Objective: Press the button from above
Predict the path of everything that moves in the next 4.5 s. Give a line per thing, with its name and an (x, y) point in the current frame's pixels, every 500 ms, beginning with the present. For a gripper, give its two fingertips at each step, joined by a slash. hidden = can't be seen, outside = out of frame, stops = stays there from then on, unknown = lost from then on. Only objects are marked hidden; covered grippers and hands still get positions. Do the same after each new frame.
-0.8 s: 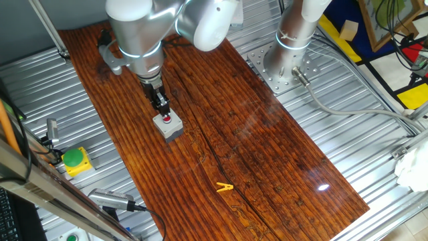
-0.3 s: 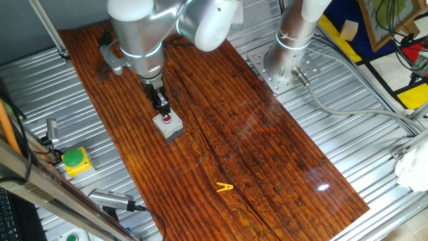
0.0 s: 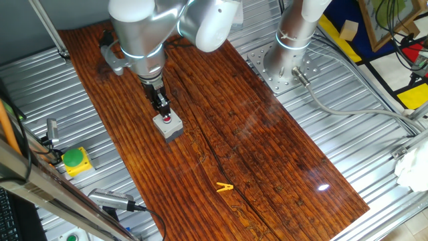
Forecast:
robot gripper: (167, 118)/(165, 116) (167, 118)/(166, 116) (167, 120)/(166, 118) (167, 120)/(166, 118) (167, 118)/(165, 116) (167, 113)/(165, 111) (166, 109)/(165, 107) (168, 108)/(167, 106) (171, 110)/(169, 108) (174, 109)/(173, 107)

